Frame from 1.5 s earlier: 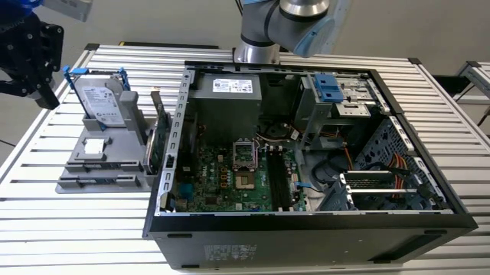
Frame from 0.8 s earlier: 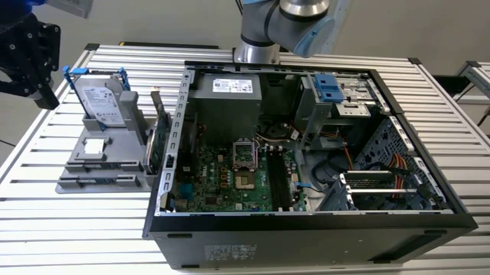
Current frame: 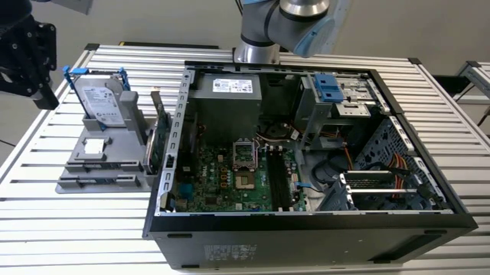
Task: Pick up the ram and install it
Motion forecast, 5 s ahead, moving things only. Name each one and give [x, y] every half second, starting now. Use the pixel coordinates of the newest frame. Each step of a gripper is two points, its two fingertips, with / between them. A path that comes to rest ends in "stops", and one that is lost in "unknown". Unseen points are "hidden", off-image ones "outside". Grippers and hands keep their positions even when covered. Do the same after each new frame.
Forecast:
gripper: [49, 105]/[49, 105] [49, 105]/[49, 105] [49, 106]/[49, 106] [49, 106]/[49, 106] [49, 106]/[49, 106] [49, 106]/[49, 106] [50, 104]/[50, 104] [50, 104]/[50, 104] [51, 98]/[47, 107] [55, 77]/[35, 119] [55, 77]/[35, 119]

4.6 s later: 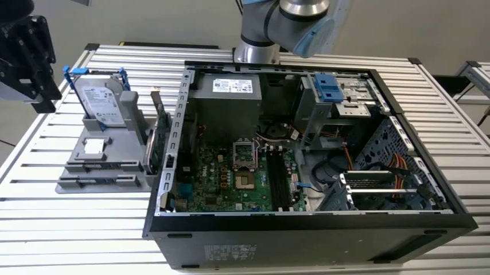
gripper: [55, 77]/[35, 119] [55, 77]/[35, 119] [55, 77]/[35, 119] [56, 77]/[35, 119] [57, 78]/[35, 120] [58, 79]/[36, 120] [58, 79]/[36, 120] [59, 80]/[37, 122] [60, 82]/[39, 124] [61, 84]/[40, 126] [63, 85]/[42, 127]

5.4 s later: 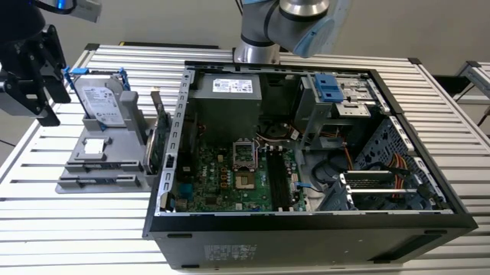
gripper: [64, 87]/[43, 128] [64, 89]/[44, 130] [65, 90]/[45, 131] [66, 91]/[46, 133] [67, 93]/[48, 134] [68, 95]/[49, 136] [69, 97]/[50, 138] [70, 98]/[51, 139] [71, 100]/[53, 141] [73, 102]/[54, 143] [74, 103]/[56, 145]

